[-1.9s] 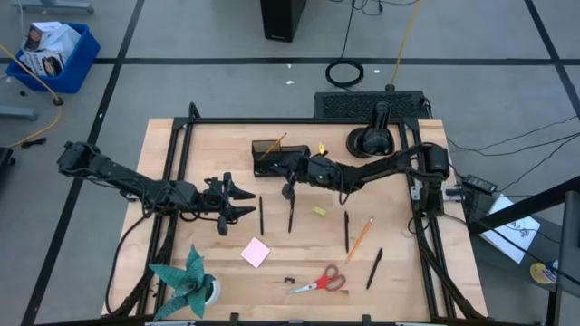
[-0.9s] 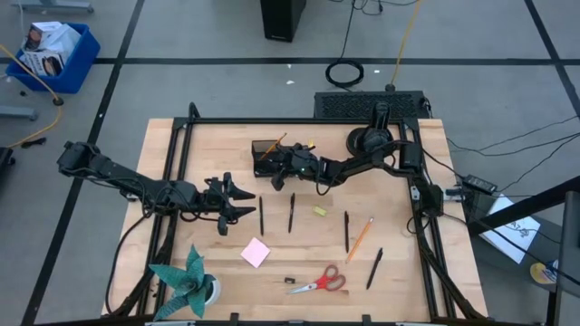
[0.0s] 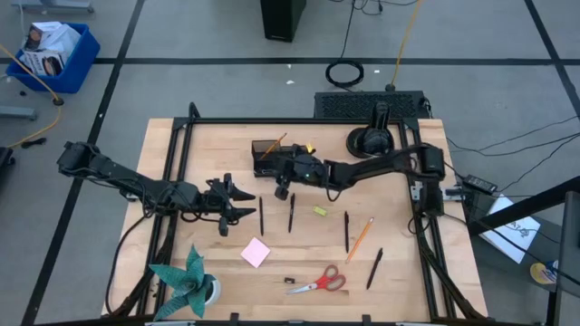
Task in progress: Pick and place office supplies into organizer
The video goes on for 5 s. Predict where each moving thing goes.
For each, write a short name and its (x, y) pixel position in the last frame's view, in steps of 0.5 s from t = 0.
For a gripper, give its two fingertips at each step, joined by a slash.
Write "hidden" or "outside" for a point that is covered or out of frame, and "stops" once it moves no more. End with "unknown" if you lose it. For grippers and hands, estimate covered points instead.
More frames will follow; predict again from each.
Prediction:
robot's left gripper: (257, 198)/(257, 209) (258, 202)/(258, 214) (264, 225)/(262, 237) (273, 242)/(270, 254) (288, 264)/(283, 276) (291, 268)/(287, 281) (289, 270)/(286, 283) (290, 272)/(287, 285) (291, 274)/(287, 286) (295, 278)/(291, 290) (293, 273)/(290, 286)
robot's right gripper: (266, 170)/(269, 163) (282, 198)/(284, 189) (318, 206)/(320, 198) (331, 200)/(333, 192) stops

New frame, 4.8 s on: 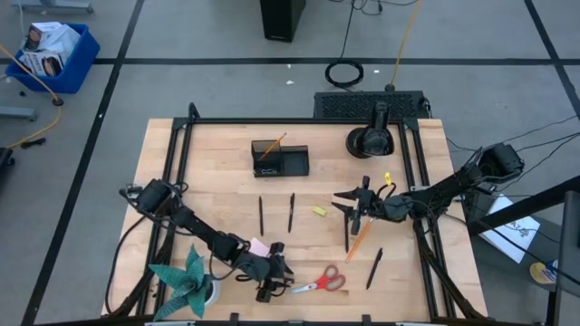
black binder clip: (289, 280) (290, 275) (292, 270) (288, 252) (277, 215) (266, 178) (266, 164) (270, 166) stops
robot's left gripper: (293, 275)/(290, 287) (293, 276)/(292, 283) (294, 277)/(293, 279) (290, 249)/(290, 251) (279, 205)/(279, 207) (265, 166)/(265, 167) (263, 156)/(264, 156) (266, 158)/(266, 158) (266, 158)/(268, 159) (272, 166)/(273, 169) (284, 199)/(284, 201)
robot's right gripper: (331, 202)/(333, 195) (331, 202)/(333, 195) (331, 202)/(333, 195) (331, 203)/(333, 195) (331, 203)/(333, 195) (331, 203)/(333, 195) (331, 202)/(333, 195) (331, 202)/(333, 195) (331, 202)/(333, 195) (331, 205)/(333, 197) (337, 242)/(334, 233)

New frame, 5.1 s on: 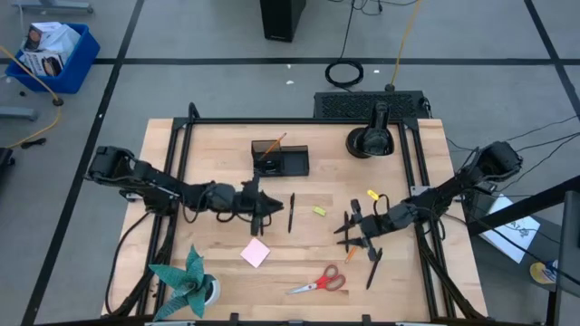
red-handled scissors: (321, 283) (321, 283) (321, 283) (321, 282) (320, 278) (319, 272) (314, 267) (309, 260) (305, 255) (301, 250) (297, 245)
robot's left gripper: (284, 204)/(284, 208) (282, 222)/(280, 233) (279, 223)/(278, 234) (279, 222)/(278, 233) (279, 222)/(278, 232) (279, 222)/(278, 232) (279, 222)/(278, 232) (277, 230)/(278, 236) (271, 240)/(273, 243) (269, 245)/(272, 247) (268, 247)/(271, 250)
robot's right gripper: (336, 243)/(333, 234) (331, 265)/(327, 255) (340, 281)/(335, 270) (343, 296)/(337, 286) (341, 291)/(337, 282) (335, 281)/(335, 280) (331, 277)/(331, 276) (326, 269)/(325, 267) (322, 262)/(321, 261) (316, 257)/(315, 256) (310, 252)/(309, 250)

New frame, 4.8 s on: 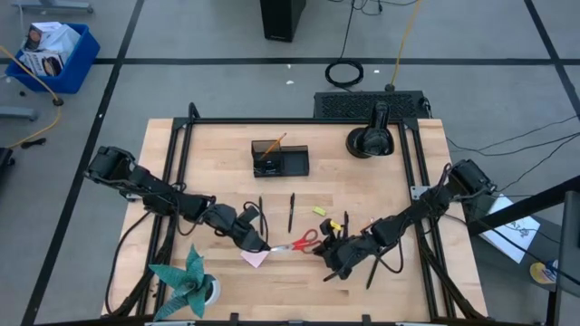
red-handled scissors: (298, 244) (296, 245) (294, 245) (294, 245) (294, 245) (294, 244) (295, 239) (296, 231) (300, 216) stops
robot's left gripper: (269, 246)/(271, 249) (268, 247)/(270, 250) (268, 247)/(270, 250) (270, 249)/(270, 249) (270, 249)/(270, 249) (269, 250)/(269, 250) (268, 250)/(268, 250) (272, 240)/(272, 240) (275, 226)/(275, 226) stops
robot's right gripper: (313, 253)/(313, 251) (309, 252)/(309, 251) (310, 254)/(309, 252) (309, 253)/(309, 252) (309, 253)/(308, 252) (309, 254)/(307, 251) (309, 256)/(307, 248) (312, 252)/(310, 242) (318, 230)/(318, 221) (340, 212)/(342, 203) (332, 217)/(332, 208)

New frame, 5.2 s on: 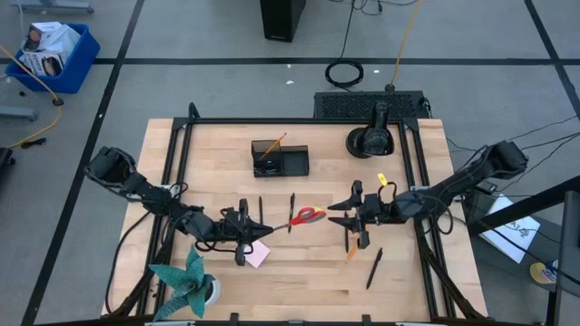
red-handled scissors: (299, 219) (299, 219) (300, 217) (301, 215) (302, 214) (302, 217) (302, 217) (303, 204) (297, 176) (288, 159) (279, 151)
robot's left gripper: (274, 230)/(274, 230) (274, 230)/(274, 230) (274, 229)/(274, 229) (277, 225)/(277, 225) (277, 226)/(277, 226) (277, 220)/(277, 225) (269, 215)/(270, 229) (250, 203)/(250, 219) (237, 193)/(238, 209) stops
robot's right gripper: (328, 217)/(328, 208) (325, 215)/(323, 206) (326, 218)/(324, 209) (321, 212)/(320, 204) (318, 215)/(318, 211) (318, 215)/(318, 212) (317, 216)/(317, 214) (315, 206)/(315, 204) (307, 176)/(308, 174) (298, 154)/(299, 152) (281, 138)/(282, 136)

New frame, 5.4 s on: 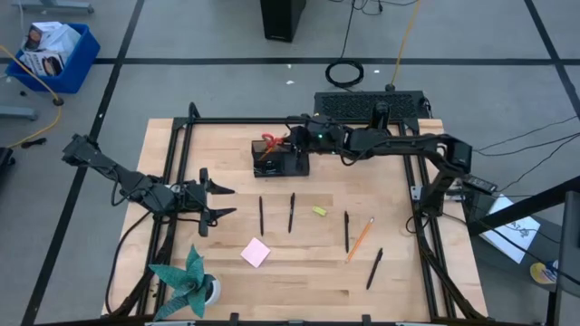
red-handled scissors: (272, 144) (270, 144) (274, 148) (278, 150) stops
robot's right gripper: (278, 142)/(278, 140) (275, 141)/(276, 139) (273, 143)/(274, 138) (275, 144)/(276, 138) (291, 154)/(292, 148) (310, 178)/(308, 173) (305, 165)/(304, 160) (301, 162)/(300, 157) (299, 159)/(298, 155) (294, 156)/(293, 152) (296, 150)/(295, 149)

